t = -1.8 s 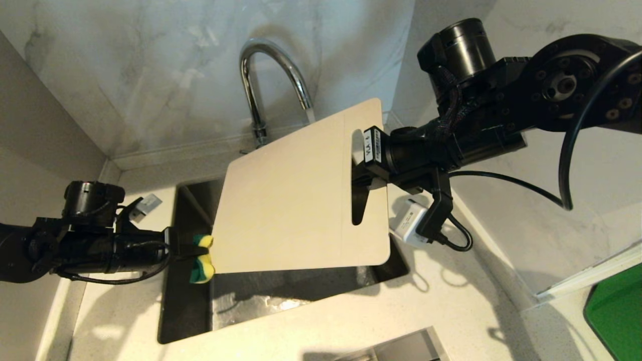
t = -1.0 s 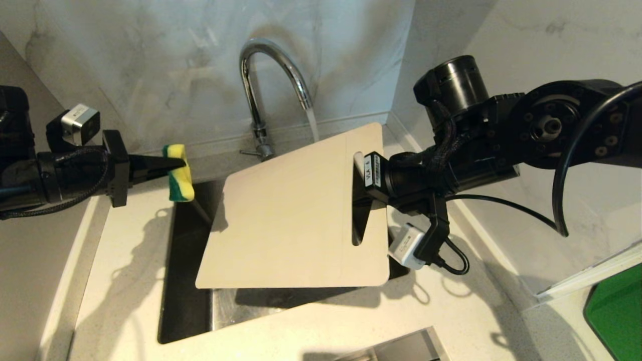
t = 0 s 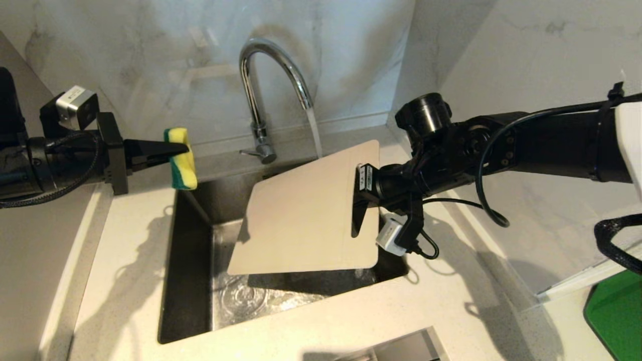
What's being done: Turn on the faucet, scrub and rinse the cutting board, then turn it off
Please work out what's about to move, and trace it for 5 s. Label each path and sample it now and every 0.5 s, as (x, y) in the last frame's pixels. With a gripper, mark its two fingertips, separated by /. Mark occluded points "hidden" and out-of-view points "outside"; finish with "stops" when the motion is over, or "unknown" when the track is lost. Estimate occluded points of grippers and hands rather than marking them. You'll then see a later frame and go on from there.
beige cutting board: (306, 214) (313, 208) (318, 205) (321, 204) (320, 210) (305, 214) (297, 213) (291, 209) stops
yellow and green sponge: (181, 158) (181, 158) (181, 159) (181, 160) (183, 161) (198, 172) (224, 162) (249, 159) (268, 172) (283, 173) (275, 185)
robot's left gripper: (182, 154)/(183, 153) (183, 155)/(183, 154) (184, 155)/(184, 154) (184, 156)/(185, 155) (185, 156)/(185, 155) (201, 168)/(202, 167) (221, 159)/(221, 158) (253, 148)/(254, 147) (272, 166)/(273, 165) (289, 165)/(289, 165) (281, 180)/(282, 179)
robot's right gripper: (354, 205)/(350, 204) (358, 202)/(355, 200) (364, 193)/(361, 192) (364, 193)/(361, 191) (363, 197)/(360, 196) (353, 204)/(349, 202) (343, 196)/(339, 195) (343, 195)/(339, 193) stops

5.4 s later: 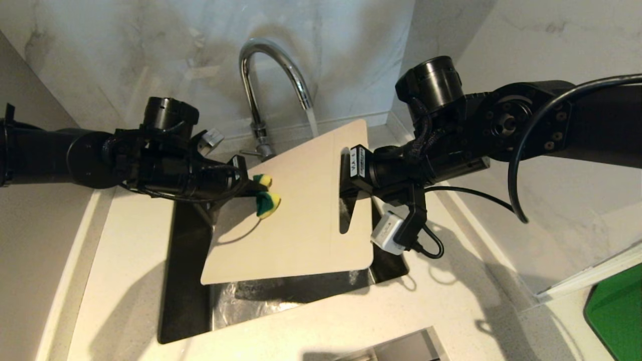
yellow and green sponge: (265, 196) (245, 201) (226, 207) (221, 208) (270, 190) (274, 214) (260, 221) (228, 239) (211, 251) (228, 212) (255, 168)
robot's left gripper: (262, 193)/(263, 193) (238, 201)/(238, 201) (212, 219)/(213, 219) (219, 200)/(219, 199) (276, 184)/(276, 183) (283, 211)/(284, 210) (257, 216)/(258, 216) (226, 236)/(226, 235) (209, 249)/(210, 248) (217, 219)/(218, 219) (259, 157)/(260, 156)

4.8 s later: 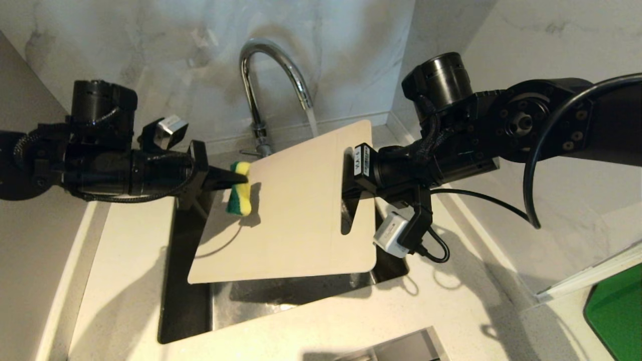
yellow and green sponge: (239, 189) (276, 163) (276, 172) (259, 191) (233, 205) (239, 214) (250, 222) (250, 235) (247, 245) (222, 242) (198, 238)
robot's left gripper: (241, 183)/(242, 183) (284, 145)/(285, 144) (280, 174)/(281, 173) (254, 191)/(255, 191) (229, 202)/(230, 201) (216, 206)/(217, 206) (253, 216)/(253, 215) (266, 231)/(267, 230) (245, 244)/(246, 243) (208, 253)/(209, 252) (193, 258)/(194, 257)

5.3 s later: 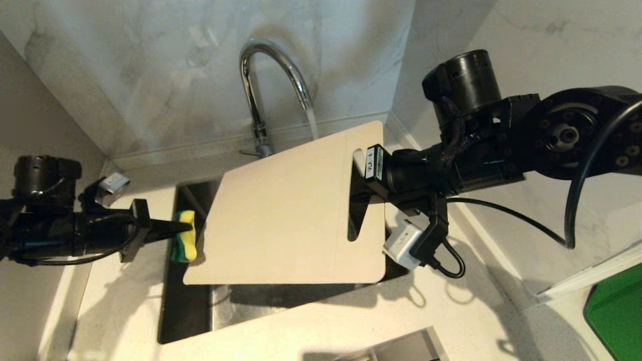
beige cutting board: (293, 213) (304, 214) (345, 236) (424, 263) (471, 258) (475, 262) (478, 266) (481, 269) (476, 265) (467, 265) (459, 270)
yellow and green sponge: (185, 237) (156, 189) (147, 188) (138, 185) (133, 185) (137, 187) (141, 189) (145, 190) (152, 189) (157, 191) (161, 194)
robot's left gripper: (186, 232)/(186, 231) (159, 183)/(159, 182) (149, 183)/(150, 182) (142, 180)/(142, 179) (138, 179)/(138, 178) (140, 181)/(140, 179) (143, 183)/(144, 182) (149, 185)/(149, 184) (156, 183)/(156, 182) (160, 186)/(161, 185) (163, 189)/(163, 188)
robot's right gripper: (348, 198)/(345, 196) (364, 199)/(361, 196) (411, 213)/(407, 209) (509, 261)/(507, 254) (554, 272)/(554, 266) (547, 302)/(547, 296) (527, 289)/(527, 283) (516, 292)/(515, 286) (504, 287)/(503, 282) (494, 289)/(493, 284) (488, 311)/(486, 304)

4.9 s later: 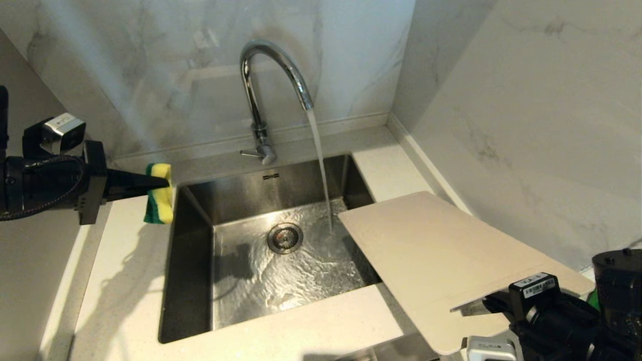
beige cutting board: (460, 269) (450, 279) (440, 288) (427, 294) (421, 296) (417, 295) (412, 291) stops
yellow and green sponge: (159, 194) (177, 195) (194, 197) (204, 195) stops
robot's left gripper: (162, 188)/(163, 187) (179, 190)/(179, 189) (196, 193)/(197, 192) (205, 192)/(205, 191) (210, 189)/(211, 189) (208, 188)/(208, 188) (209, 190)/(209, 189) (210, 191)/(211, 190) (210, 192)/(211, 191) (210, 190)/(210, 189) (208, 186)/(208, 185)
robot's right gripper: (488, 305)/(487, 299) (482, 336)/(479, 328) (474, 360)/(470, 350) outside outside outside outside outside outside outside outside

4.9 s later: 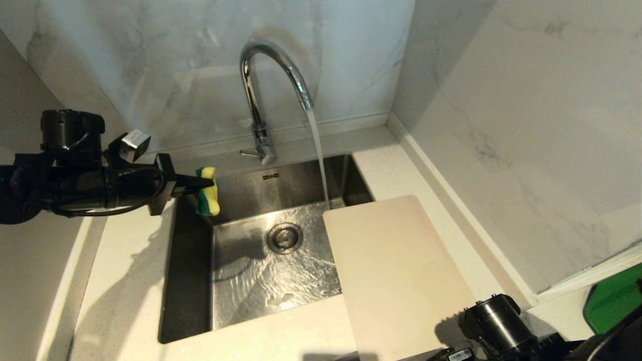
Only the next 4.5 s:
yellow and green sponge: (207, 192) (207, 190) (205, 190) (206, 190) (206, 191) (209, 193) (211, 195) (213, 197) (214, 198) (220, 201)
robot's left gripper: (208, 187)/(208, 186) (207, 185)/(208, 185) (206, 185)/(206, 184) (207, 185)/(207, 185) (207, 186)/(207, 185) (210, 187)/(210, 187) (212, 190)/(213, 189) (215, 193)/(216, 192) (216, 193)/(216, 193) (221, 196)/(221, 196)
robot's right gripper: outside outside/(434, 347) (426, 359)/(426, 289) (402, 243)/(413, 221) (429, 74)/(429, 73) (517, 9)/(518, 9) outside outside outside outside

